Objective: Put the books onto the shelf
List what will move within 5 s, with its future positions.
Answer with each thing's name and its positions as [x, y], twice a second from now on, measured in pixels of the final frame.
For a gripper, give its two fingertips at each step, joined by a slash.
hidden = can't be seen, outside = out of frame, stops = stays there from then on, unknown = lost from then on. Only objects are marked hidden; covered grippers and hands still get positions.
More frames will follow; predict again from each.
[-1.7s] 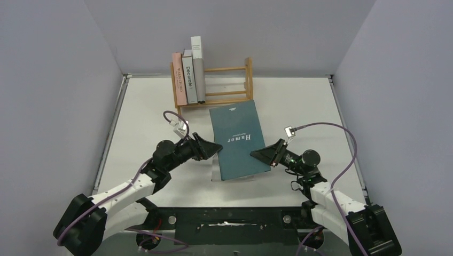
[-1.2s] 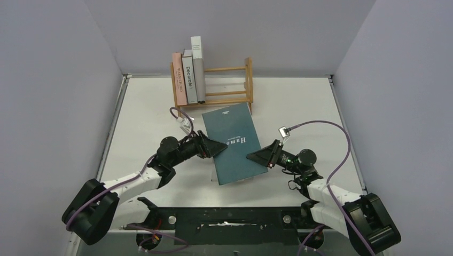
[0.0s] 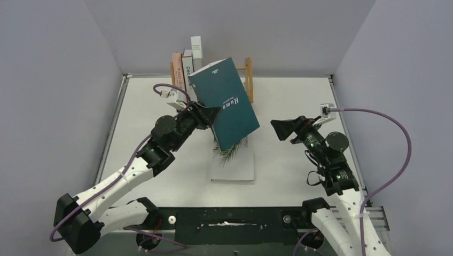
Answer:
teal Humor book: [224, 103] [220, 89] [215, 76] [212, 64] [212, 63] [211, 68] stops
robot's left gripper: [214, 106]/[219, 106] [217, 93]/[224, 93] [215, 81]/[222, 80] [206, 74]/[213, 73] [208, 66]/[214, 66] [206, 69]/[215, 68] [203, 68]/[217, 67] [214, 65]/[230, 64] [199, 114]/[213, 113] [194, 142]/[206, 139] [197, 153]/[207, 150]
robot's right gripper: [272, 121]/[286, 120] [274, 133]/[291, 134] [273, 138]/[289, 138] [272, 137]/[288, 138] [271, 138]/[287, 138] [271, 138]/[287, 138] [270, 139]/[286, 139] [269, 139]/[284, 139] [254, 151]/[267, 152] [246, 154]/[259, 156] [243, 156]/[257, 158]

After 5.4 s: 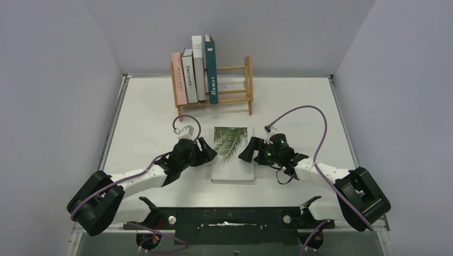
white palm-leaf book: [233, 153] [233, 153] [234, 152] [231, 151] [229, 149] [232, 144] [236, 142] [241, 146] [246, 150] [248, 150] [250, 151]
robot's left gripper: [206, 156]/[216, 153] [212, 160]/[221, 156] [217, 159]/[225, 156] [216, 156]/[224, 154] [216, 152]/[222, 151] [218, 151]/[218, 151] [225, 147]/[225, 147] [230, 144]/[230, 144] [237, 146]/[237, 146] [234, 145]/[234, 145] [242, 143]/[242, 143]
robot's right gripper: [239, 157]/[253, 158] [237, 158]/[250, 159] [235, 156]/[247, 157] [232, 152]/[243, 154] [230, 148]/[239, 150] [232, 148]/[240, 150] [243, 144]/[253, 147] [254, 146]/[268, 150] [264, 141]/[279, 146] [270, 139]/[285, 145] [254, 121]/[268, 126]

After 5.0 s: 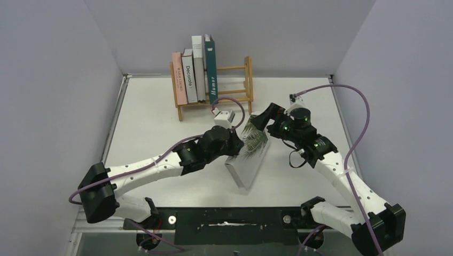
white palm-leaf book: [250, 151] [253, 153] [256, 154] [259, 156] [264, 159] [267, 161] [271, 163] [274, 168] [273, 167] [274, 154] [271, 105]
robot's left gripper: [243, 143]/[243, 143] [248, 147]/[248, 147] [253, 150]/[253, 150] [260, 154]/[260, 154] [267, 160]/[271, 162] [273, 163]/[277, 165] [280, 170]/[284, 172] [268, 159]/[272, 161] [251, 158]/[256, 160] [225, 146]/[230, 147] [200, 140]/[205, 140]
robot's right gripper: [252, 120]/[267, 126] [256, 126]/[270, 133] [256, 136]/[270, 144] [257, 137]/[270, 145] [259, 143]/[272, 151] [261, 150]/[275, 159] [265, 155]/[278, 164] [268, 165]/[280, 173] [271, 169]/[275, 172] [272, 157]/[277, 160] [267, 104]/[273, 105]

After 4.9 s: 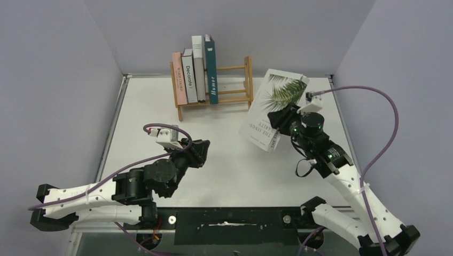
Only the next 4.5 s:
white palm-leaf book: [273, 110] [256, 78] [240, 64] [228, 65] [220, 68] [215, 70] stops
robot's left gripper: [202, 140]/[207, 140] [193, 142]/[197, 142] [190, 140]/[195, 140] [186, 140]/[191, 140] [184, 142]/[189, 141] [185, 143]/[190, 142] [185, 143]/[190, 142] [180, 140]/[186, 139] [173, 132]/[183, 130] [173, 131]/[185, 129]
robot's right gripper: [270, 114]/[275, 116] [253, 80]/[259, 80] [237, 66]/[243, 65] [222, 72]/[227, 70] [215, 71]/[223, 69] [207, 73]/[221, 69] [212, 74]/[228, 70] [227, 68]/[243, 66] [241, 96]/[262, 99] [258, 143]/[278, 147]

